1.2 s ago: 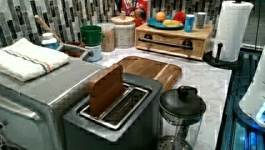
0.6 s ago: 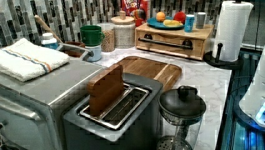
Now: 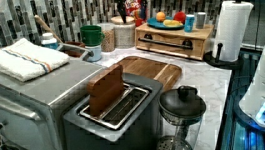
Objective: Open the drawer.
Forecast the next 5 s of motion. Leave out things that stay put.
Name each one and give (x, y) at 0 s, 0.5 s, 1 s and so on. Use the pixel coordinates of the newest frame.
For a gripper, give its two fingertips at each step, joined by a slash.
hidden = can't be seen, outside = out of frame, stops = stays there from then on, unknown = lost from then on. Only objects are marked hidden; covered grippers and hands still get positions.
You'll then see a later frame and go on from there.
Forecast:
wooden drawer with black handle: (170, 42) (170, 42) (170, 42) (170, 42) (170, 42) (170, 42) (170, 42) (170, 42) (170, 42) (169, 43) (166, 47)
black robot gripper: (125, 23)/(130, 16) (131, 27)/(138, 19) (134, 24)/(143, 18) (140, 20)/(150, 12) (148, 24)/(158, 17) (149, 37)/(158, 29) (152, 51)/(161, 42) (152, 51)/(162, 42) (149, 51)/(161, 43) (146, 51)/(159, 44) (138, 56)/(152, 49)

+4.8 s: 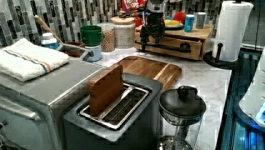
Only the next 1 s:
wooden drawer with black handle: (169, 44) (163, 50) (160, 53)
black robot gripper: (143, 52)/(157, 45) (132, 61)/(146, 54) (127, 65)/(142, 57)

